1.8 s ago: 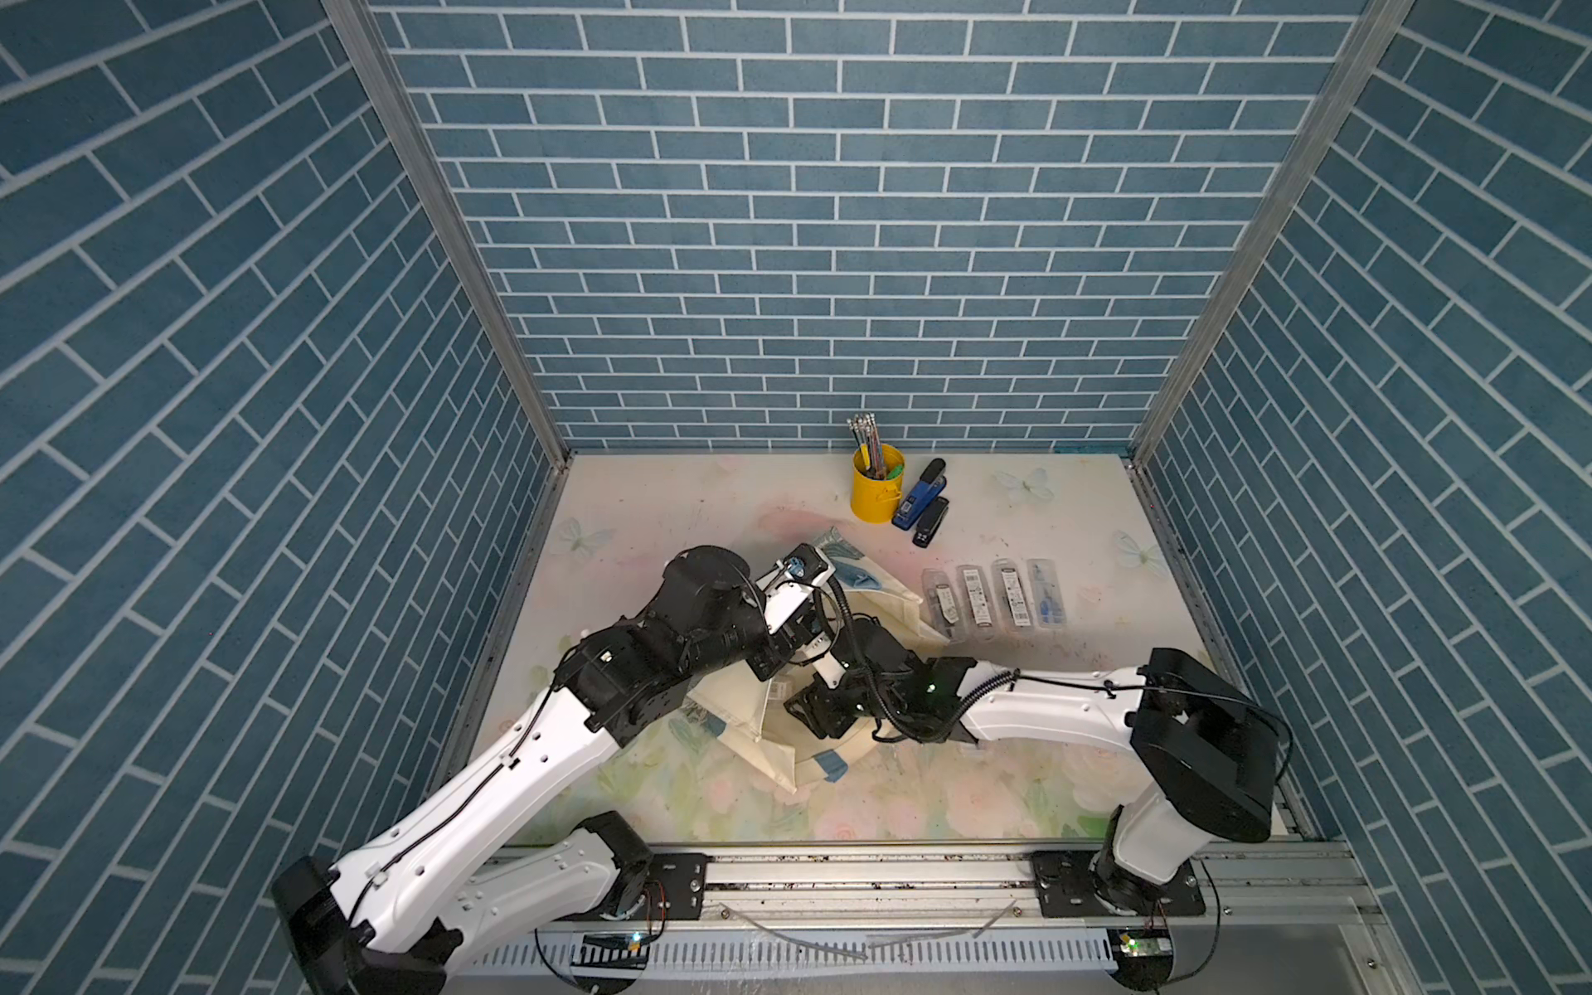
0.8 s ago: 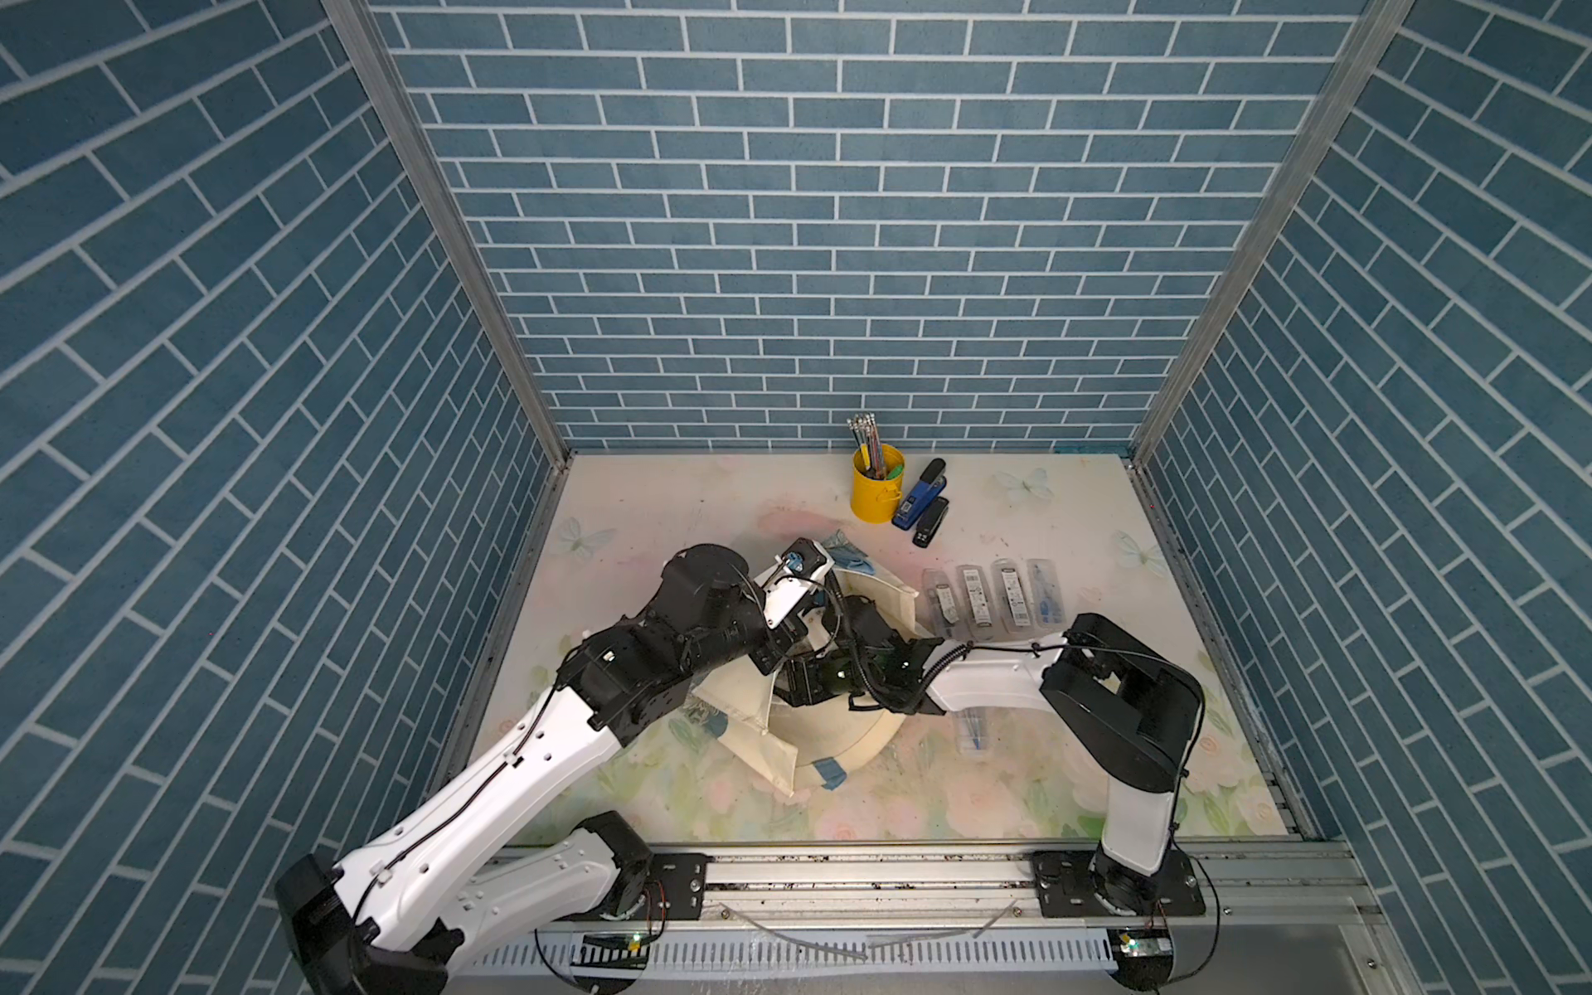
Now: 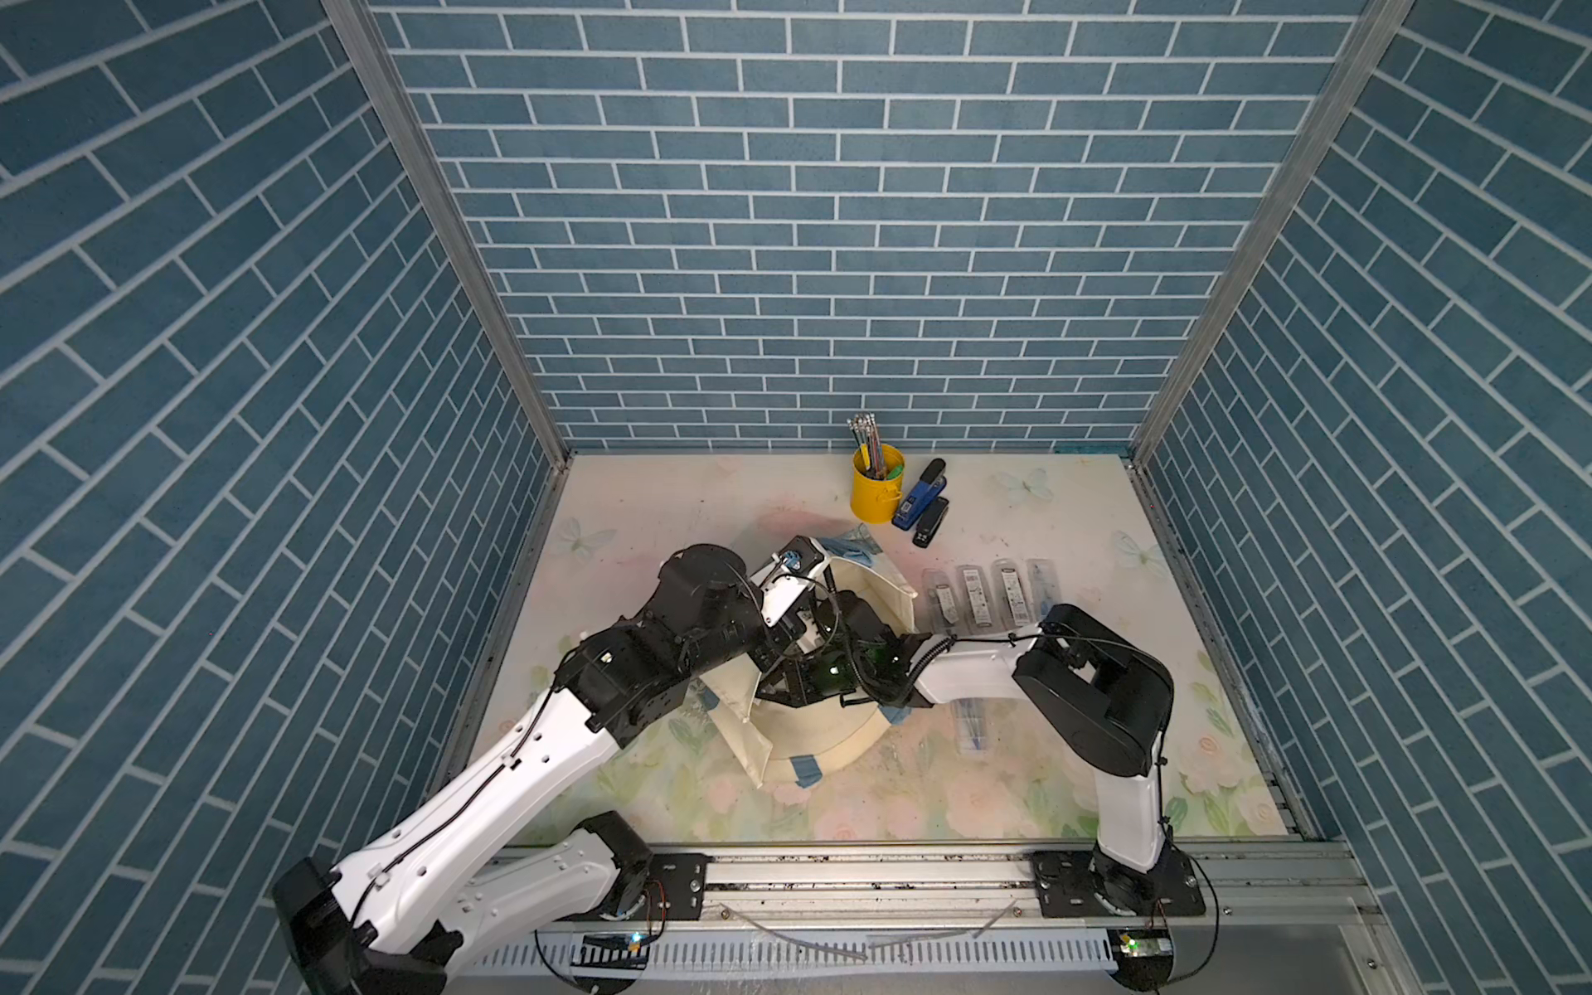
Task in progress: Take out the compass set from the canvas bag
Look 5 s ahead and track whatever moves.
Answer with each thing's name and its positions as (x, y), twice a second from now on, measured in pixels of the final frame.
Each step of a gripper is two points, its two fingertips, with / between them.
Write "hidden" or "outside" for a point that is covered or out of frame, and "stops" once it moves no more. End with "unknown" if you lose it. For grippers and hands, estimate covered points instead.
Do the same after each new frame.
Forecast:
clear compass set case 1: hidden hidden (806, 632) (863, 664) (1007, 677) (1006, 691) (1005, 698) (1010, 713) stops
robot's right gripper: (757, 691)/(764, 689) (764, 684)/(772, 683) (814, 663)/(822, 660) (889, 686)/(897, 683) (1028, 710)/(1039, 709) (1023, 727)/(1034, 730) (1010, 727)/(1025, 734) (1013, 726)/(1041, 738) (1000, 700)/(1029, 711) (993, 693)/(1018, 701) (992, 689)/(1016, 696)

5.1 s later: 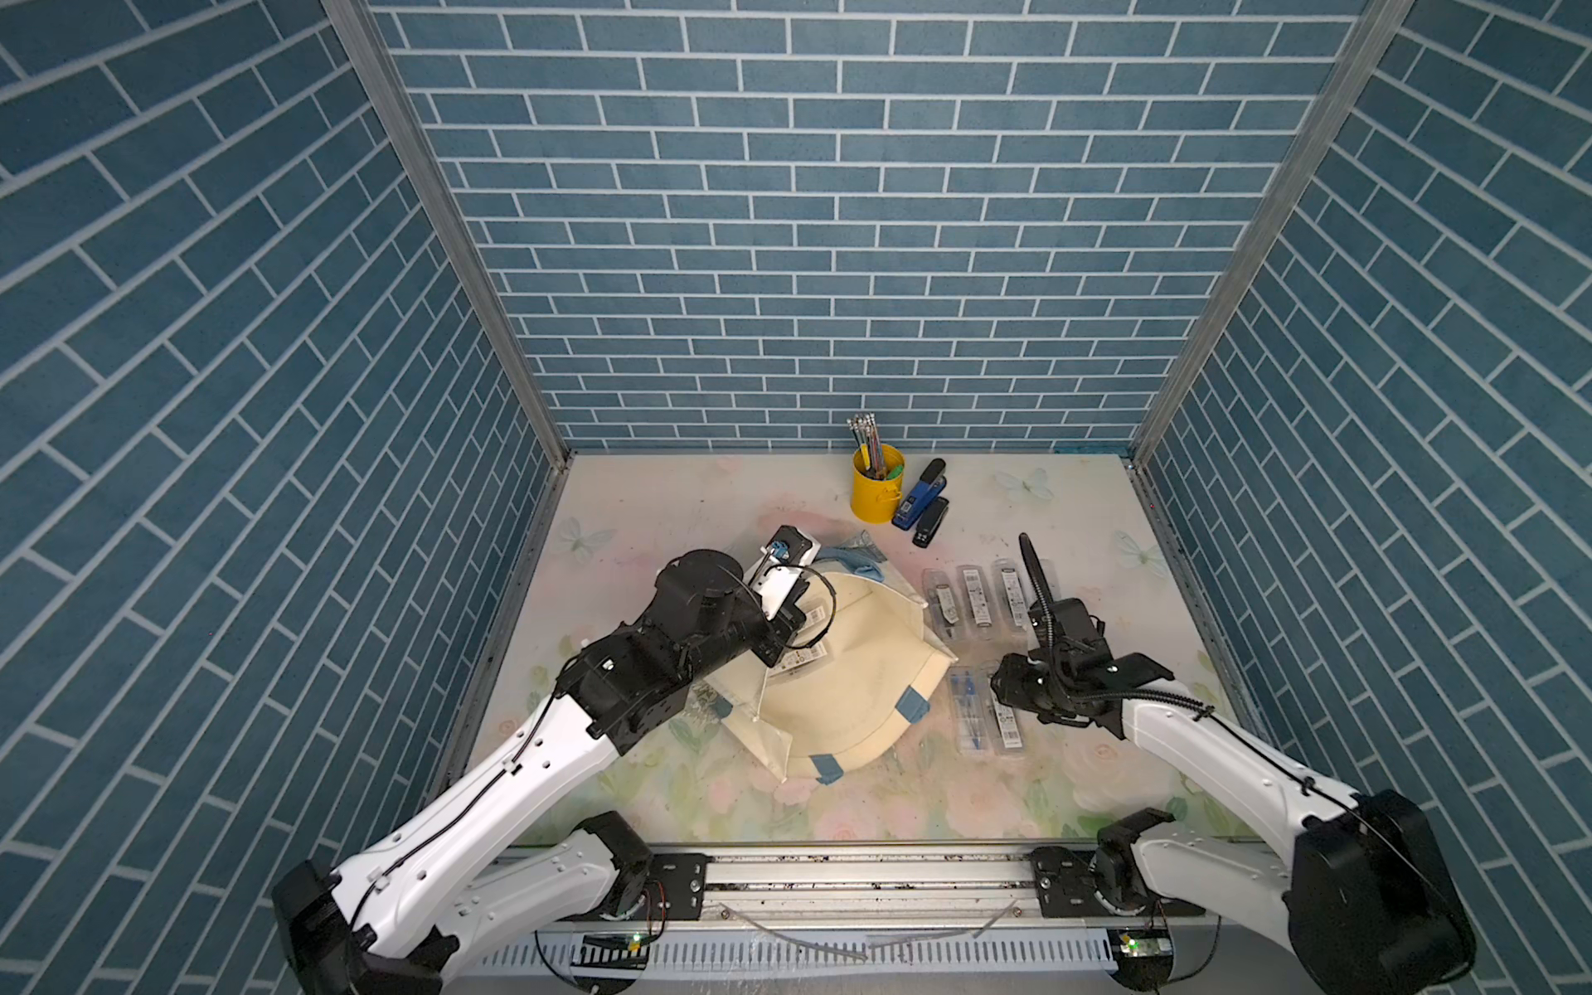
robot's left gripper: (805, 584)/(806, 585) (798, 604)/(798, 605) (795, 612)/(796, 612) (768, 600)/(793, 629) (725, 638)/(766, 676) (709, 637)/(750, 670) (745, 597)/(778, 624) (748, 608)/(752, 611) stops
robot's right gripper: (993, 682)/(1018, 688) (907, 592)/(934, 570) (841, 617)/(856, 590) (845, 589)/(848, 586) (845, 578)/(848, 575) (851, 575)/(854, 572) (850, 576)/(853, 573) (854, 573)/(857, 571) (869, 580)/(888, 556) (813, 701)/(813, 660) (805, 707)/(802, 672)

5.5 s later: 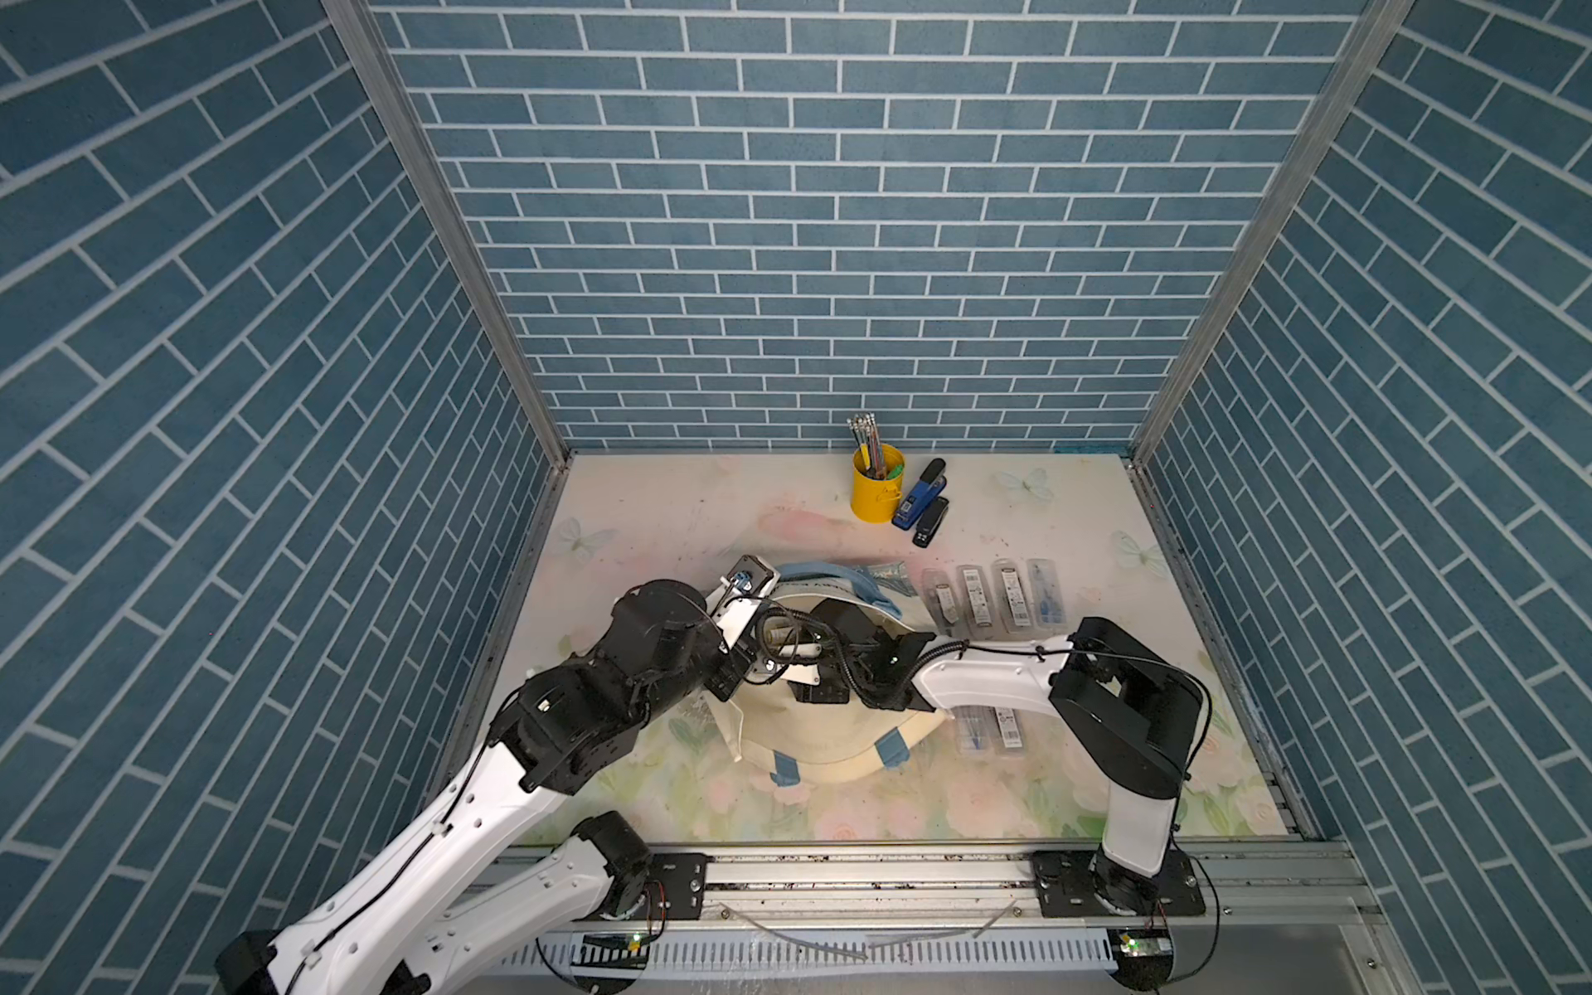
clear compass set case 2: (793, 659) (791, 659) (791, 659) (791, 657) (791, 654) (820, 652) (837, 650) (857, 646) (893, 598) (946, 596) (1010, 645)
robot's right gripper: (791, 681)/(794, 643) (791, 695)/(796, 660) (796, 706)/(803, 672) (793, 703)/(798, 676) (803, 701)/(810, 674) (835, 696)/(843, 667) (844, 681)/(853, 650) (851, 678)/(861, 646) (877, 650)/(889, 615) (963, 583)/(988, 562) (999, 669)/(1029, 669)

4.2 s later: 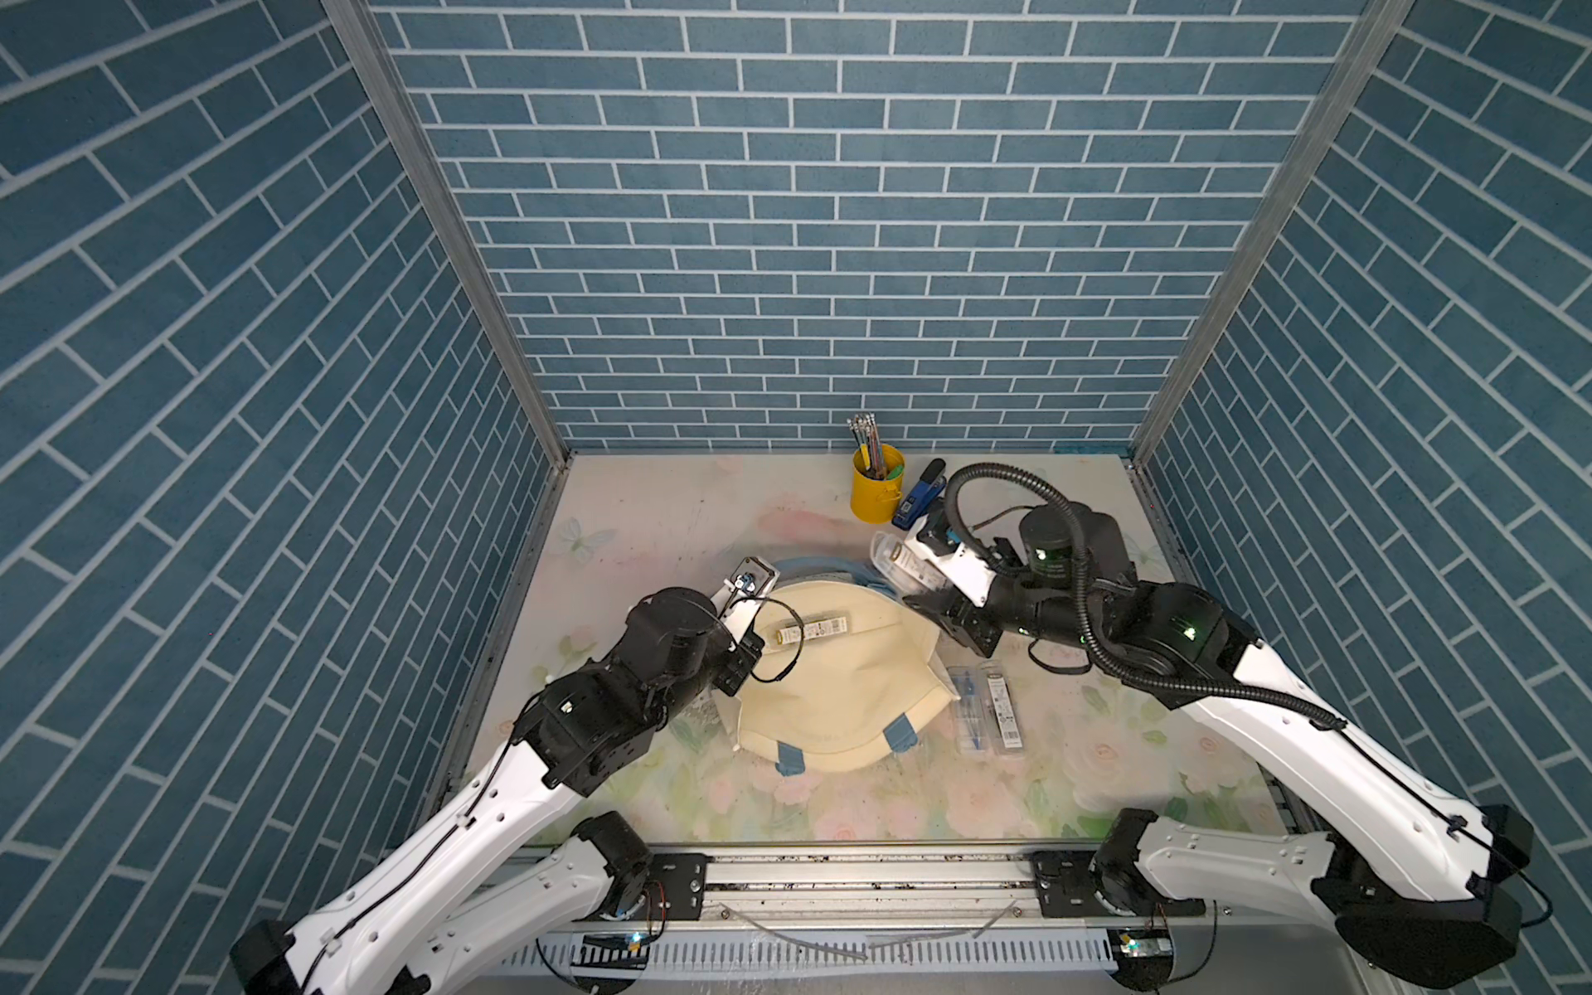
clear compass set case 2: (908, 567) (972, 616) (1026, 660) (1041, 686) (1041, 699) (1037, 699) (1037, 699) (1037, 699) (1037, 699) hidden (1037, 699)
robot's right gripper: (907, 598)/(925, 566) (989, 615)/(1018, 605) (1007, 678)/(1036, 681) (1023, 686)/(1051, 695) (1019, 688)/(1055, 699) (1017, 689)/(1052, 700) (1010, 664)/(1045, 674) (1013, 658)/(1045, 665) (999, 602)/(1027, 596) (941, 642)/(958, 616) (881, 689)/(887, 659)

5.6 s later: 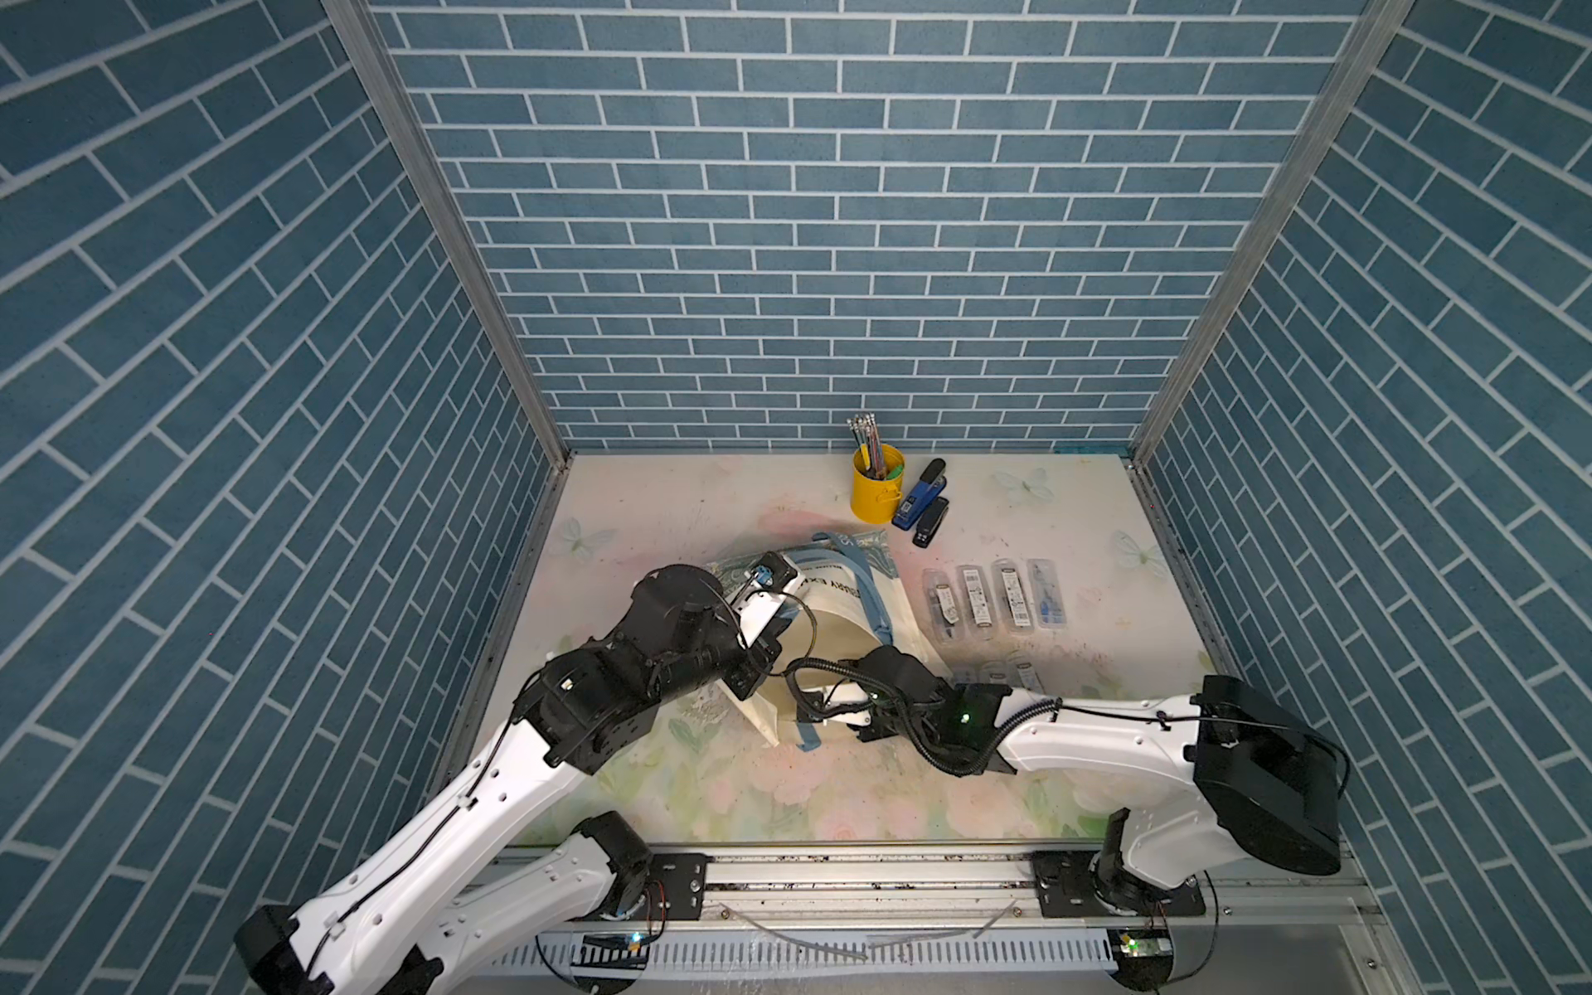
cream canvas bag with blue handles: (823, 644) (840, 663) (843, 667) stops
robot's right gripper: (841, 691)/(842, 663) (854, 657)/(859, 624) (829, 685)/(825, 661) (833, 663)/(830, 642) (828, 662)/(824, 629) (810, 649)/(808, 612) (818, 659)/(817, 631) (824, 686)/(823, 653) (824, 687)/(824, 658) (844, 684)/(845, 653) (849, 689)/(852, 655)

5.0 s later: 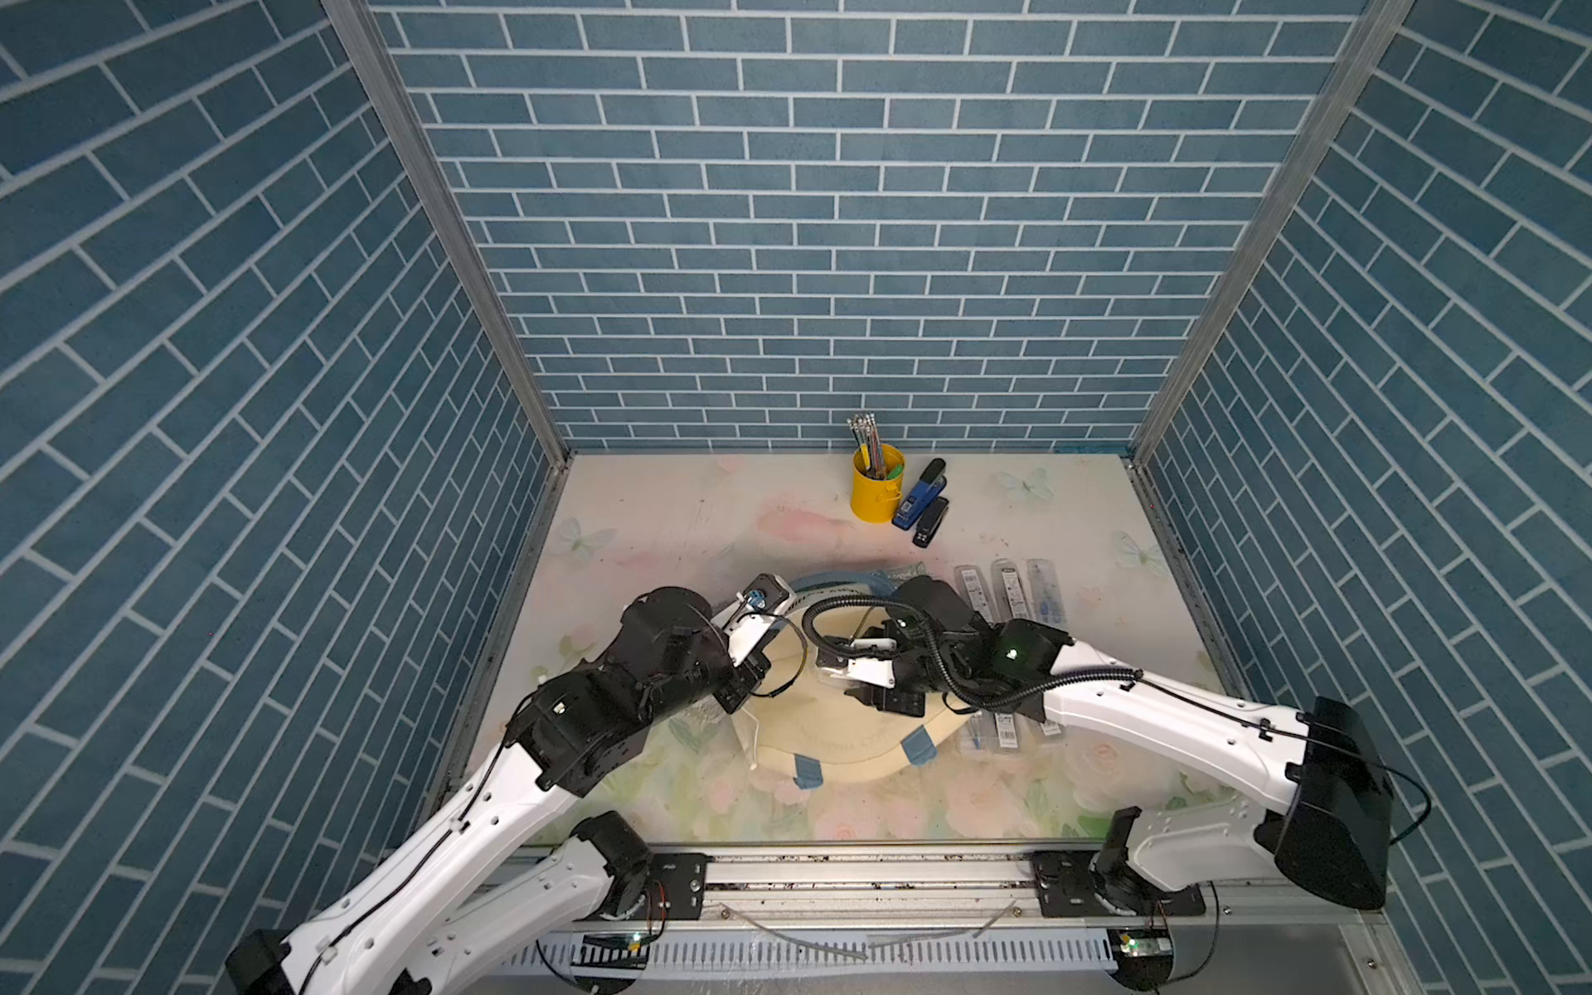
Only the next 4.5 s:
clear compass set case 3: (851, 657) (881, 612) (1065, 589) (1076, 659) (1083, 700) (1078, 706) (1077, 706) (1077, 706) hidden hidden
robot's left gripper: (773, 629)/(776, 633) (764, 623)/(767, 627) (761, 623)/(765, 627) (766, 626)/(769, 629) (768, 626)/(771, 629) (768, 626)/(771, 629) (768, 627)/(771, 630) (751, 607)/(755, 608) (747, 623)/(751, 622) (744, 636)/(748, 635)
robot's right gripper: (848, 692)/(850, 657) (855, 643)/(864, 603) (1035, 604)/(1066, 600) (1055, 665)/(1085, 675) (1071, 683)/(1101, 697) (1054, 685)/(1091, 702) (1054, 672)/(1088, 687) (1031, 626)/(1058, 630) (945, 672)/(979, 648) (905, 677)/(945, 675)

